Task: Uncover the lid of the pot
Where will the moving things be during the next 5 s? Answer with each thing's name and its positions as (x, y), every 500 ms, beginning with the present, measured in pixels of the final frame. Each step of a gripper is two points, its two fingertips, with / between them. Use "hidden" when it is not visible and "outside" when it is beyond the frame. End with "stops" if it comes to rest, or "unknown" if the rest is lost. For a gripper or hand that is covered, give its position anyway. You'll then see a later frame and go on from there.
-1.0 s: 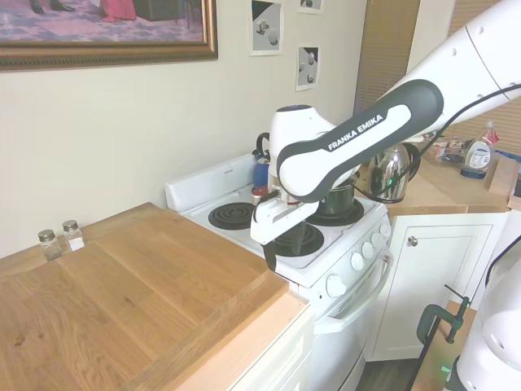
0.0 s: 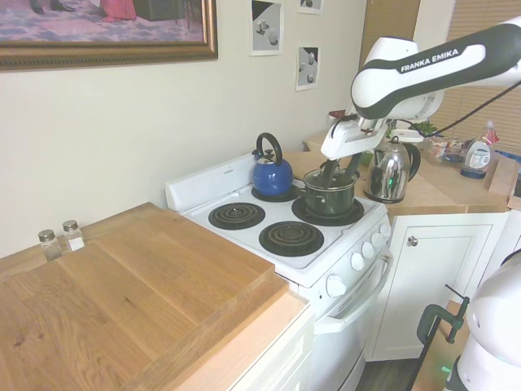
glass pot lid with black handle: (330, 177) (330, 177) (330, 177) (330, 177) (330, 177) (330, 177) (330, 173) (330, 169) (329, 161) (272, 192) (210, 227)
robot gripper: (326, 187)/(347, 179) (330, 171)/(345, 165) (328, 163)/(338, 155) (327, 171)/(333, 164) (325, 170)/(330, 164) (326, 170)/(329, 166) (327, 166)/(330, 163) (328, 161)/(331, 158) (327, 152)/(329, 149) (267, 180)/(271, 177) (203, 215)/(209, 211)

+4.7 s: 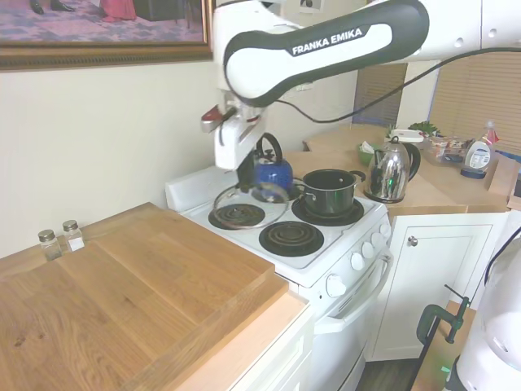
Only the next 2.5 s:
glass pot lid with black handle: (251, 204) (190, 239) (136, 270) (129, 283) stops
robot gripper: (244, 192)/(249, 188) (182, 227)/(188, 222) (128, 259)/(135, 254) (124, 271)/(131, 266) (123, 270)/(131, 265) (122, 268)/(133, 261)

